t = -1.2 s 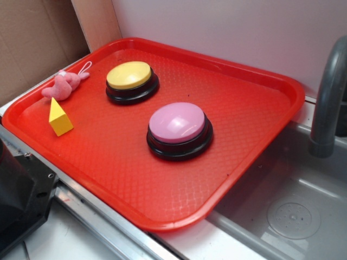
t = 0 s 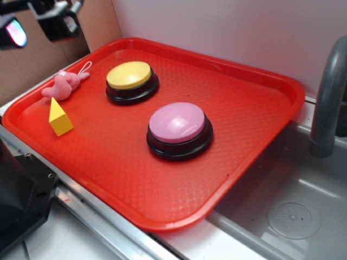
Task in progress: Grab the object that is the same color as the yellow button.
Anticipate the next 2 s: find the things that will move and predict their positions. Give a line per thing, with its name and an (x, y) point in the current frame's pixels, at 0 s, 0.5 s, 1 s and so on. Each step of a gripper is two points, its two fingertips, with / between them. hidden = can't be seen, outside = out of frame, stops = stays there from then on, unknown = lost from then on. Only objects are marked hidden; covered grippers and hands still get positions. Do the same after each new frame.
yellow triangular block: (60, 119) (60, 119) (60, 119) (58, 118) (59, 106)
robot's right gripper: (29, 49)/(70, 42) (44, 89)/(86, 80) (39, 117)/(80, 111) (53, 128)/(83, 122) (57, 114)/(80, 107)

